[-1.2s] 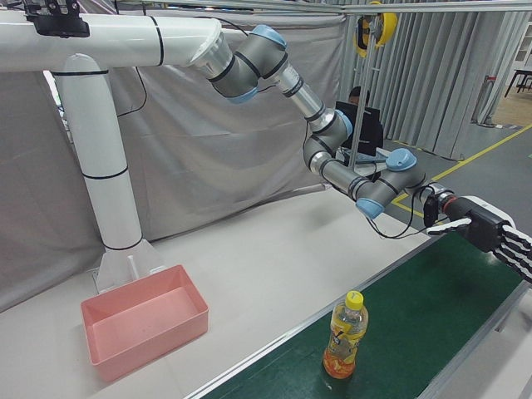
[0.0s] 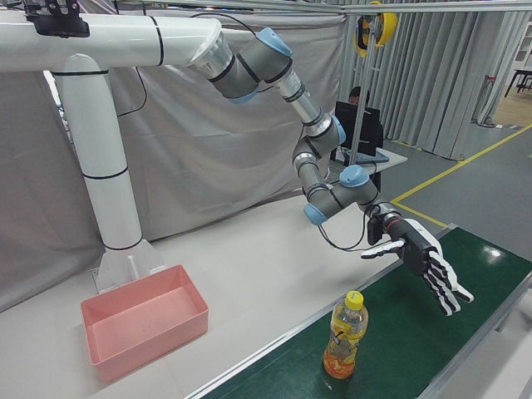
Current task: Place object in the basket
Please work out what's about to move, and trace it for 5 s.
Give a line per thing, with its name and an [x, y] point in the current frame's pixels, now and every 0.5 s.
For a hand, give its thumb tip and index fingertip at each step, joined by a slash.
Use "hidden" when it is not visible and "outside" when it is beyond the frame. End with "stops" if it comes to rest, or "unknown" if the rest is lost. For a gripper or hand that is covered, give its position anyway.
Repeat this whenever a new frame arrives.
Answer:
yellow-capped drink bottle: [345, 337] [345, 337] [345, 337] [345, 337] [345, 337] [345, 336] [335, 320] [281, 303] [213, 288] [159, 276] [148, 277]
five-fingered robot hand: [362, 255]/[454, 288] [343, 268]/[431, 311] [324, 281]/[407, 333] [309, 294]/[390, 353] [311, 306]/[382, 360] [323, 323]/[356, 347] [315, 318]/[335, 333] [266, 297]/[274, 317] [205, 272]/[198, 300] [157, 254]/[138, 287] [145, 254]/[126, 286]

